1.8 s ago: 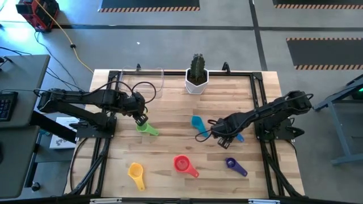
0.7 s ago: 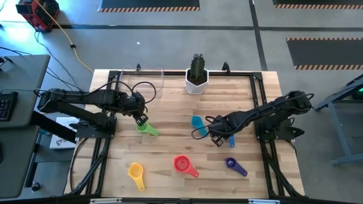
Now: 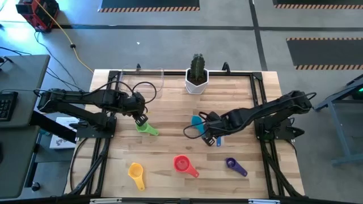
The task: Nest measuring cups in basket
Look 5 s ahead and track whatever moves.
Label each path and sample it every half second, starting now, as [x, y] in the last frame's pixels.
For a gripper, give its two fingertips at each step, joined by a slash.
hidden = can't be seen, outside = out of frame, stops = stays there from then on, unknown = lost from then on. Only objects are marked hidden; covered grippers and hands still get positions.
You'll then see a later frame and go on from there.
blue measuring cup: [215, 131] [207, 131] [202, 131] [197, 132] [193, 135] [186, 140] [183, 148] [183, 160] [185, 164] stops
robot's left gripper: [141, 109]/[142, 112] [141, 111]/[142, 113] [141, 114]/[142, 117] [141, 118]/[142, 120] [141, 119]/[142, 121] [140, 123]/[142, 125] [138, 129]/[140, 131] [135, 136]/[137, 138] [133, 140]/[135, 142] stops
robot's right gripper: [211, 132]/[211, 132] [206, 131]/[206, 131] [200, 132]/[200, 132] [194, 134]/[194, 134] [191, 136]/[191, 136] [183, 145]/[183, 145] [182, 153]/[182, 153] [182, 165]/[182, 165] [184, 169]/[184, 169] stops

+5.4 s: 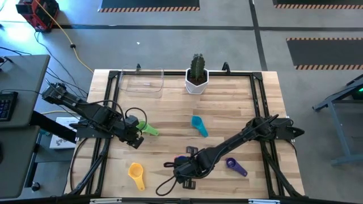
yellow measuring cup: [137, 175] [137, 175] [137, 175] [137, 175] [137, 175] [137, 175] [140, 174] [146, 172] [156, 167] [163, 162] [168, 158]
robot's left gripper: [135, 141]/[137, 143] [134, 143]/[136, 145] [136, 158]/[138, 160] [133, 167]/[135, 168] [129, 168]/[131, 170] [128, 168]/[131, 169] [130, 168]/[131, 168] [142, 165]/[142, 165] [153, 158]/[153, 158] [161, 152]/[161, 152] [166, 146]/[166, 146]
robot's right gripper: [184, 171]/[185, 167] [195, 160]/[196, 157] [202, 158]/[203, 155] [203, 158]/[204, 154] [203, 158]/[204, 154] [203, 158]/[204, 155] [203, 158]/[204, 155] [203, 158]/[204, 155] [201, 164]/[203, 161] [197, 170]/[199, 167] [193, 165]/[196, 164]

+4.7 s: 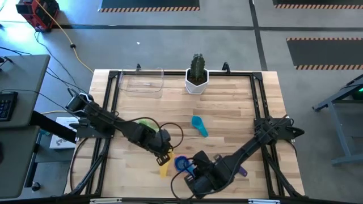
yellow measuring cup: [166, 160] [170, 156] [174, 153] [177, 151] [178, 150] [178, 150] [177, 151] [176, 152] [175, 155] [178, 161] [182, 164]
robot's left gripper: [164, 150]/[164, 150] [168, 144]/[168, 144] [173, 140]/[173, 140] [176, 140]/[176, 141] [177, 140]/[177, 140] [178, 140]/[178, 140] [178, 140]/[178, 140] [177, 143]/[177, 143] [176, 145]/[176, 145] [174, 150]/[174, 150] [175, 156]/[175, 156]
robot's right gripper: [197, 170]/[199, 168] [191, 160]/[194, 159] [182, 152]/[188, 150] [181, 148]/[186, 146] [184, 148]/[187, 147] [186, 148]/[186, 148] [186, 148]/[186, 148] [185, 149]/[188, 148] [186, 150]/[191, 147] [194, 144]/[199, 139] [197, 124]/[201, 118]

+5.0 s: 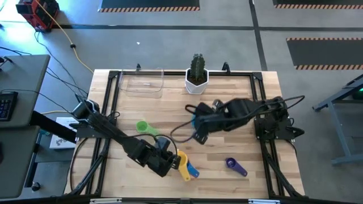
robot's left gripper: [175, 156]/[175, 156] [178, 158]/[179, 158] [175, 160]/[175, 160] [175, 159]/[176, 159] [174, 157]/[177, 158] [165, 153]/[167, 155] [161, 157]/[162, 160] [165, 164]/[166, 168] [170, 172]/[171, 175] [176, 167]/[177, 170] [179, 164]/[180, 167]
robot's right gripper: [197, 124]/[201, 118] [197, 118]/[201, 113] [197, 119]/[201, 113] [197, 119]/[200, 113] [197, 119]/[201, 114] [200, 133]/[205, 128] [200, 153]/[205, 150] [197, 159]/[201, 156] [195, 163]/[200, 160] [194, 169]/[198, 166] [190, 169]/[194, 168]

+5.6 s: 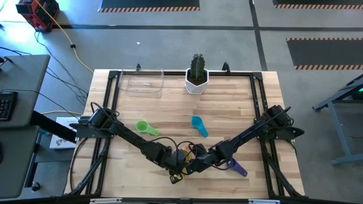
robot's left gripper: [178, 167]/[179, 169] [174, 163]/[175, 166] [165, 151]/[166, 154] [152, 139]/[152, 142] [142, 131]/[143, 134] [141, 132]/[140, 135] [142, 129]/[142, 132] [144, 129]/[143, 131] [143, 129]/[143, 132] [142, 129]/[142, 131] [149, 130]/[149, 131]
robot's right gripper: [188, 168]/[192, 166] [192, 169]/[197, 168] [200, 169]/[205, 168] [203, 159]/[208, 158] [198, 144]/[203, 141] [192, 125]/[197, 122] [192, 119]/[196, 116] stops

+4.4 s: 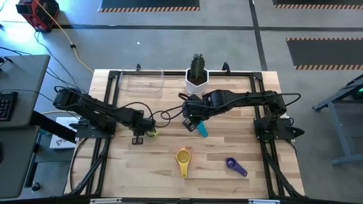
green measuring cup: [146, 128] [150, 128] [165, 133] [177, 144] [182, 155] [184, 161] stops
robot's left gripper: [142, 129]/[142, 131] [147, 130]/[146, 131] [163, 134]/[163, 134] [175, 146]/[175, 146] [181, 154]/[180, 154] [179, 159]/[179, 159] [179, 158]/[179, 158] [180, 158]/[179, 159] [180, 158]/[178, 159] [176, 151]/[174, 153] [168, 149]/[166, 151]
robot's right gripper: [192, 118]/[196, 114] [192, 118]/[196, 114] [192, 107]/[197, 104] [192, 101]/[198, 99] [192, 102]/[197, 100] [192, 103]/[197, 101] [191, 103]/[197, 101] [191, 103]/[197, 101] [191, 105]/[196, 103] [193, 118]/[198, 116] [200, 135]/[206, 133]

